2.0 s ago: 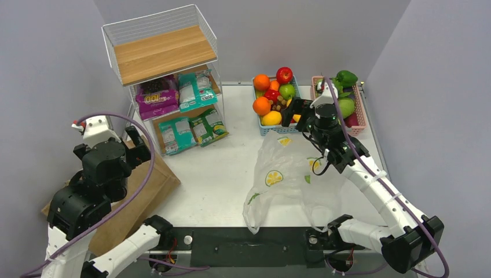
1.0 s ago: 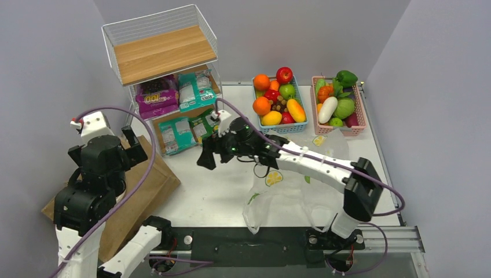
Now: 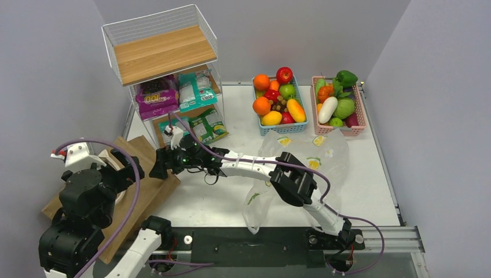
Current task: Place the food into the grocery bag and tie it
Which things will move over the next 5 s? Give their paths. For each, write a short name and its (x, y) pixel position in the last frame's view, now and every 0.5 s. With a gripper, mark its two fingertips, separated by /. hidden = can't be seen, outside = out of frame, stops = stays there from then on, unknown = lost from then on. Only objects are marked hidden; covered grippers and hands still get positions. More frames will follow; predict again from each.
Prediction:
brown jute tote bag: (115, 196) (117, 199) (143, 186) (179, 178) (206, 175) (209, 177) (209, 178) (210, 178) (215, 176) (215, 188) (218, 194)
clear plastic bag with lemon print: (296, 177) (296, 177) (296, 177) (298, 176) (302, 175) (304, 174) (304, 174) (305, 174) (309, 175) (319, 181) (321, 181)
robot's left gripper: (106, 170)/(136, 156) (106, 172)/(137, 158) (104, 166)/(135, 152) (122, 150)/(154, 142) (174, 133)/(199, 135) (202, 120)/(220, 131) (212, 119)/(224, 132) (221, 131)/(224, 138) (243, 153)/(244, 155) (246, 178)/(247, 180) (255, 202)/(256, 203)
robot's right gripper: (150, 175)/(164, 168) (159, 178)/(160, 177) (185, 177)/(186, 176) (224, 177)/(225, 176) (253, 180)/(254, 179) (258, 178)/(259, 176) (256, 182)/(257, 180) (256, 182)/(257, 180) (252, 179)/(269, 160) (266, 146)/(290, 136) (252, 137)/(276, 133)

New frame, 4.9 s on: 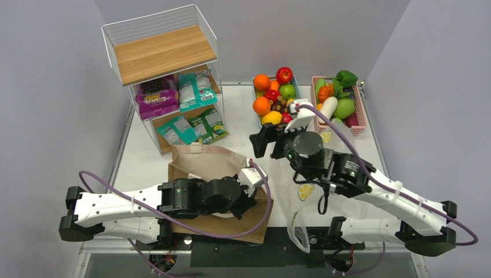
brown jute tote bag: (218, 194) (218, 196) (218, 197) (216, 192) (222, 177) (229, 169) stops
robot's left gripper: (255, 200)/(256, 202) (253, 209)/(255, 211) (253, 212)/(254, 214) (252, 208)/(254, 209) (244, 191)/(261, 210) (203, 138)/(228, 144) (173, 115)/(199, 114) (171, 104)/(195, 107) (167, 98)/(189, 104) (160, 94)/(178, 101) (165, 97)/(172, 99)
robot's right gripper: (252, 135)/(277, 130) (247, 159)/(266, 150) (239, 170)/(250, 163) (242, 162)/(244, 161) (247, 147)/(249, 146) (254, 140)/(256, 139) (256, 143)/(257, 142) stops

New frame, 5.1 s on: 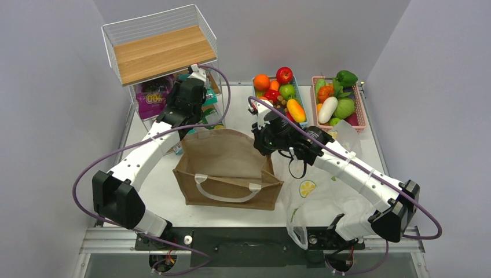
purple snack packet: (156, 96) (157, 98) (157, 101) (159, 106) (162, 111) (171, 119) (181, 127) (206, 138) (213, 157) (215, 168) (217, 176)
robot's left gripper: (167, 97)/(170, 98) (167, 100)/(169, 101) (166, 106)/(168, 106) (165, 110)/(167, 110) (163, 113)/(165, 113) (163, 118)/(165, 118) (168, 118)/(170, 118) (191, 124)/(193, 125) (207, 146)/(209, 146) (209, 149)/(210, 149) (196, 142)/(215, 148)

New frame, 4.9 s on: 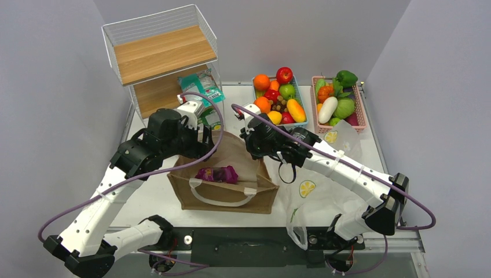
teal snack packet: (202, 89) (202, 89) (202, 89) (202, 89) (202, 89) (202, 89) (202, 88) (204, 87) (204, 86) (203, 91) (205, 101)
robot's left gripper: (197, 142)/(215, 149) (192, 137)/(212, 143) (183, 117)/(206, 115) (172, 104)/(195, 98) (181, 103)/(201, 97) (183, 104)/(203, 96) (185, 102)/(203, 94) (191, 98)/(200, 93) (196, 94)/(198, 93) (197, 97)/(198, 96) (198, 99)/(199, 98)

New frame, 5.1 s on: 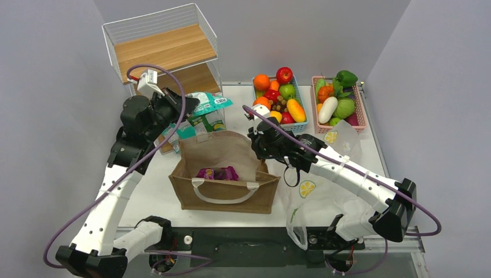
brown jute tote bag: (224, 173) (224, 173) (223, 173) (224, 172) (224, 172) (224, 172) (223, 169) (215, 168) (211, 169) stops
purple snack packet: (217, 176) (217, 176) (218, 176) (219, 177) (219, 177) (219, 177) (221, 175) (210, 174) (207, 174) (206, 176) (204, 177)
teal snack packet: (206, 104) (214, 120) (226, 142) (241, 162) (251, 176) (250, 178) (247, 174) (239, 172) (236, 172) stops
robot's left gripper: (197, 99)/(198, 99) (205, 115)/(206, 115) (210, 141)/(211, 141) (215, 152)/(225, 150) (192, 141)/(208, 139) (173, 161)/(192, 159) (174, 165)/(176, 165) (156, 170)/(171, 168) (156, 143)/(178, 145) (172, 125)/(194, 132) (179, 135)/(189, 138)
robot's right gripper: (253, 147)/(254, 146) (252, 145)/(254, 144) (254, 144)/(256, 143) (255, 143)/(257, 142) (255, 143)/(257, 142) (255, 143)/(257, 142) (249, 140)/(251, 139) (233, 137)/(234, 136) (227, 141)/(229, 140) stops

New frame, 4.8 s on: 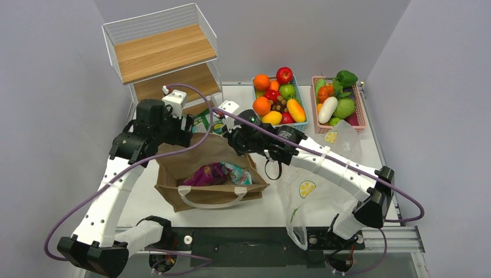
teal snack packet: (236, 174) (235, 174) (234, 166) (231, 161) (223, 157) stops
robot's left gripper: (171, 128)/(191, 135) (184, 139)/(186, 139) (183, 149)/(185, 149) (184, 152)/(186, 152) (168, 156)/(172, 156) (159, 131)/(181, 130) (246, 152)/(263, 161) (285, 176)/(299, 191) (304, 186)/(310, 212) (311, 177)/(311, 199) (309, 176)/(309, 178)
robot's right gripper: (230, 143)/(231, 142) (230, 141)/(231, 140) (222, 129)/(232, 122) (224, 121)/(243, 111) (259, 119)/(285, 114) (297, 128)/(325, 130) (313, 141)/(342, 145) (327, 139)/(354, 147) (346, 127)/(373, 140) (350, 119)/(378, 133) (349, 118)/(377, 132)

